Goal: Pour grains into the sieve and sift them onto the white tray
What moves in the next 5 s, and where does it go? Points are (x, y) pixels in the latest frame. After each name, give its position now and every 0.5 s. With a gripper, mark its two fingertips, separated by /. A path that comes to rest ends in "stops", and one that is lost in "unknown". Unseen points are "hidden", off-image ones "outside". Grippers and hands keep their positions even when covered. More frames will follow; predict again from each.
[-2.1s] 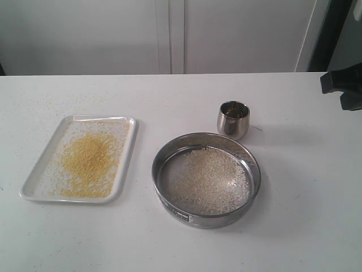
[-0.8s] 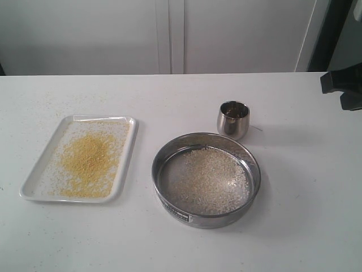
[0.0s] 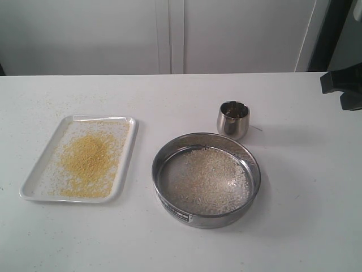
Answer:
robot's right gripper: (344, 102)/(344, 102) outside outside outside outside outside outside outside outside outside outside

